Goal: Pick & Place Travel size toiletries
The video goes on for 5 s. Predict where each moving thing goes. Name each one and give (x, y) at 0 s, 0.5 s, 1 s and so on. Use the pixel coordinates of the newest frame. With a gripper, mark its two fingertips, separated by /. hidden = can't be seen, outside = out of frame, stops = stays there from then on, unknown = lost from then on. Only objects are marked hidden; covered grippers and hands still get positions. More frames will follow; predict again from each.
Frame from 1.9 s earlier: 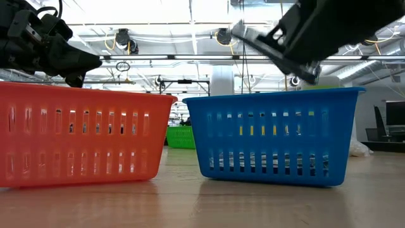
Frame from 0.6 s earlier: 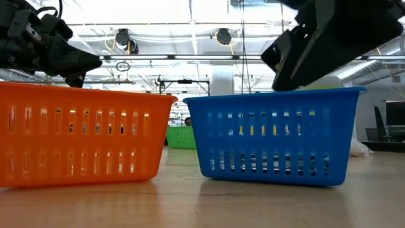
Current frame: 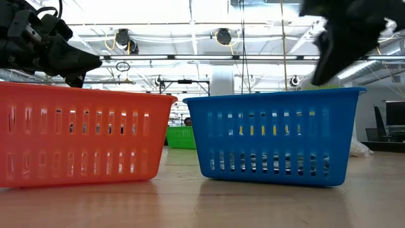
small plastic-wrapped white toiletry: (356, 148) (356, 148) (356, 147) hidden hidden (262, 57) (245, 68) hidden hidden hidden hidden
robot's right gripper: (305, 82)/(303, 82) (322, 133)/(325, 129) (327, 142)/(328, 140) (323, 127)/(323, 127) (297, 86)/(297, 86) (261, 46)/(261, 46) (241, 64)/(241, 64) (243, 102)/(243, 102) (242, 106)/(244, 106) (243, 105)/(249, 103) (251, 87)/(255, 90)

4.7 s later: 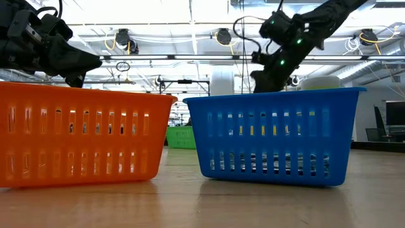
white toiletry packet: hidden hidden hidden hidden hidden (261, 84) (253, 94) hidden hidden hidden hidden
robot's right gripper: (249, 97)/(255, 96) (267, 92)/(270, 95) (294, 129)/(296, 129) (296, 140)/(299, 140) (293, 137)/(293, 137) (264, 83)/(264, 83) (252, 84)/(252, 84) (249, 88)/(249, 88) (248, 108)/(248, 108) (245, 109)/(249, 109) (240, 68)/(243, 72)

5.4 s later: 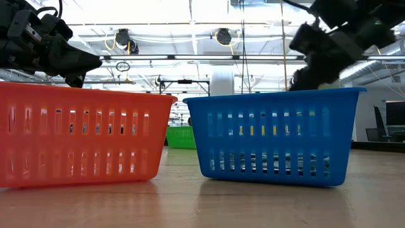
robot's right gripper: (278, 89)/(275, 95) (294, 123)/(290, 125) (296, 133)/(293, 134) (295, 134)/(295, 134) (280, 108)/(280, 108) (260, 85)/(260, 85) (261, 99)/(261, 99) (257, 117)/(257, 117) (256, 116)/(257, 115) (254, 84)/(260, 84) (270, 61)/(275, 64)

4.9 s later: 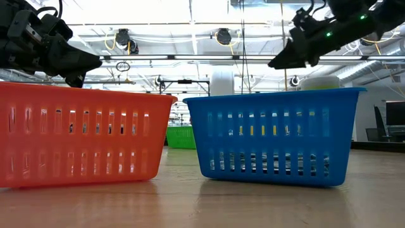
robot's left gripper: (102, 64)/(100, 62) (102, 64)/(100, 62) (102, 64)/(100, 62) (102, 63)/(100, 61) (106, 59)/(104, 57) (114, 49)/(114, 42) (95, 93)/(105, 89) (56, 114)/(73, 116) (54, 134)/(70, 138) (48, 142)/(65, 146) (60, 144)/(61, 145)
robot's right gripper: (266, 62)/(272, 64) (287, 54)/(289, 57) (305, 50)/(302, 56) (306, 59)/(302, 66) (306, 64)/(302, 71) stops

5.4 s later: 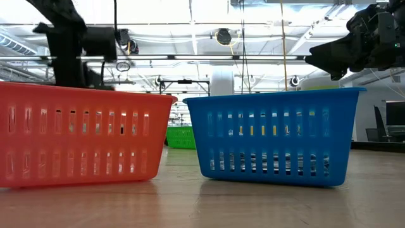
wrapped blue and white toothbrush: hidden hidden (117, 92) (129, 51) (116, 49) (103, 80) (108, 118) (102, 138) (101, 142) stops
robot's left gripper: (77, 123)/(77, 123) (94, 102)/(94, 102) (119, 84)/(119, 84) (132, 36)/(132, 36) (125, 40)/(125, 40) (117, 69)/(117, 69) (119, 93)/(119, 84) (148, 49)/(151, 32) (123, 97)/(132, 94) (103, 120)/(120, 118) (97, 136)/(116, 138)

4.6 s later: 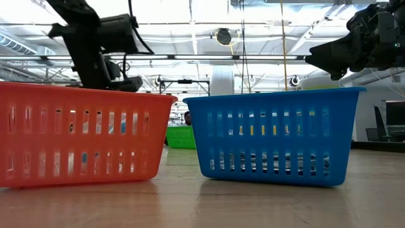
wrapped blue and white toothbrush: hidden hidden hidden hidden hidden (127, 28) (121, 21) (140, 51) (139, 44) (131, 51) (117, 60)
robot's left gripper: (104, 121)/(122, 119) (97, 138)/(115, 140) (99, 142)/(109, 144) (106, 140)/(108, 140) (126, 99)/(127, 98) (127, 35)/(125, 35) (125, 41)/(120, 42) (135, 69)/(127, 67) (149, 52)/(148, 42) (128, 29)/(130, 20) (140, 72)/(143, 62)

